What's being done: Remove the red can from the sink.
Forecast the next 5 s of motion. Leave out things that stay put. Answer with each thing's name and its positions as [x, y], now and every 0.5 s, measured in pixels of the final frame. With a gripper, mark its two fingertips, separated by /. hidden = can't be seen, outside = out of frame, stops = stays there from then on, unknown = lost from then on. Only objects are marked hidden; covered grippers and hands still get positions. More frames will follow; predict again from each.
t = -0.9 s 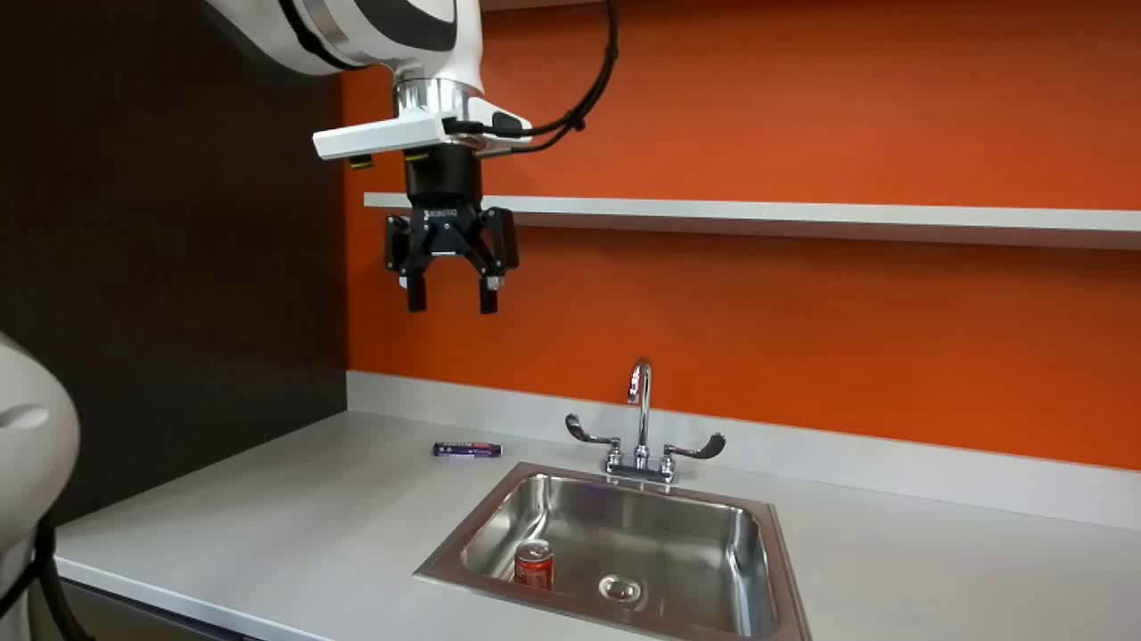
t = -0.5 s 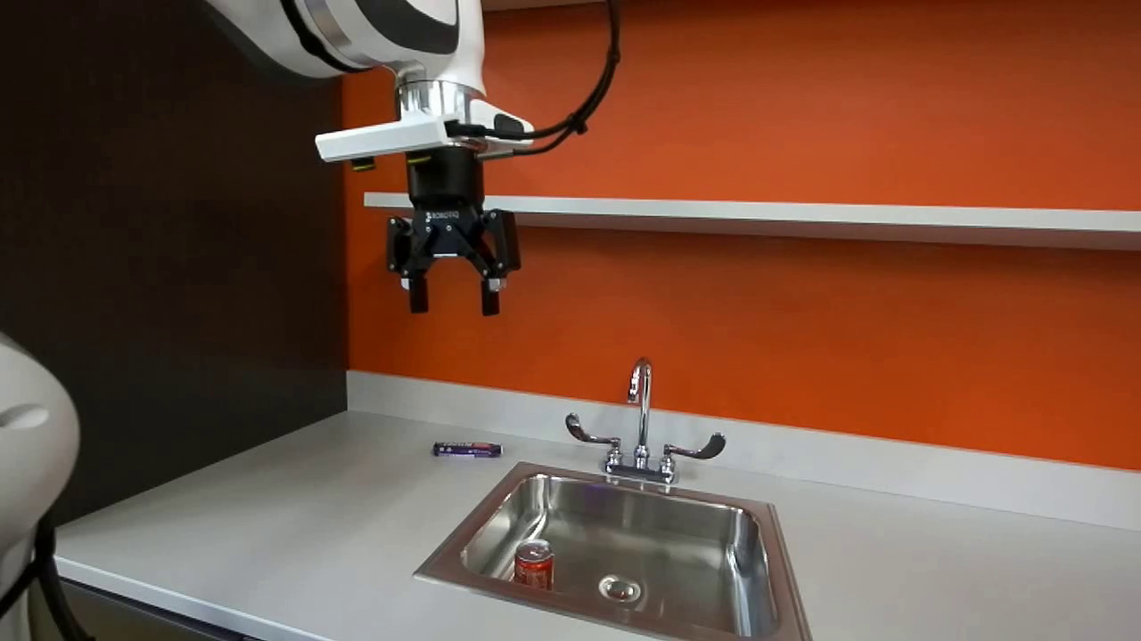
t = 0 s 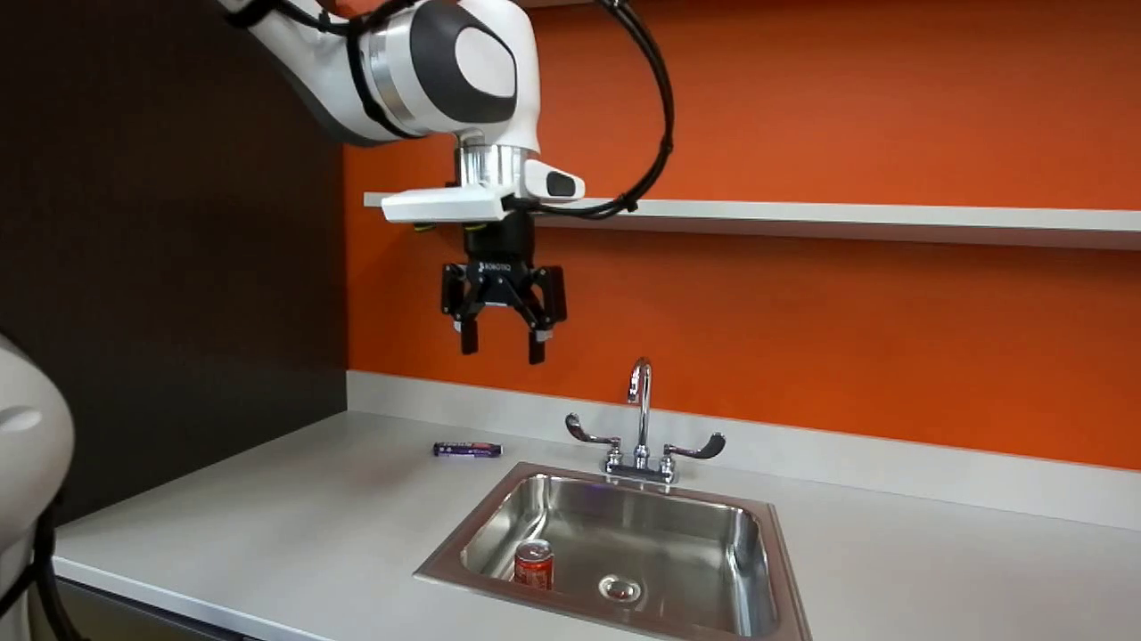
gripper: [538, 363]/[474, 355] [563, 421]/[502, 410] [570, 472]/[511, 460] [585, 531]/[526, 516] [586, 565]/[528, 549] [577, 545]/[522, 535] [557, 545]/[503, 536] [557, 550]/[503, 541] [560, 560]/[506, 550] [563, 567]/[509, 557] [562, 571]/[510, 561]

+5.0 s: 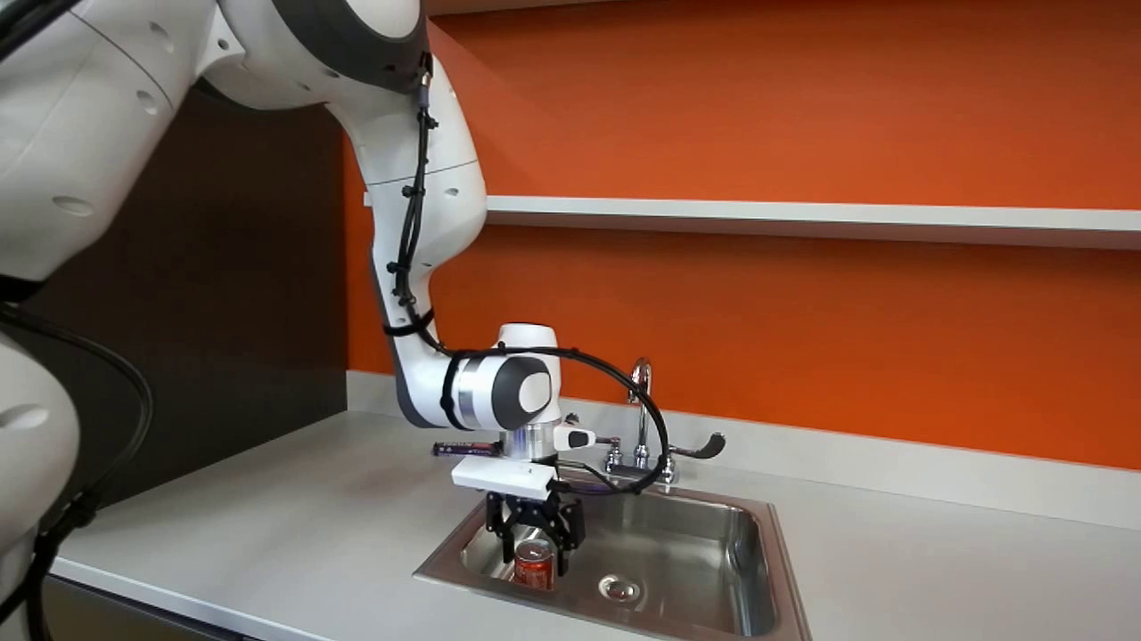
red soda can: [533, 573] [537, 573] [542, 564] [546, 526] [531, 488] [483, 465] [424, 468] [402, 478] [398, 490] stops
gripper: [562, 571]/[510, 561] [556, 574]/[520, 567] [559, 562]/[524, 555] [566, 517]/[531, 512] [549, 475]/[514, 471] [502, 451]/[467, 450] [441, 450]/[404, 451] [420, 461]/[382, 463] [417, 471]/[379, 473] [414, 476]/[376, 478] [423, 469]/[367, 473]

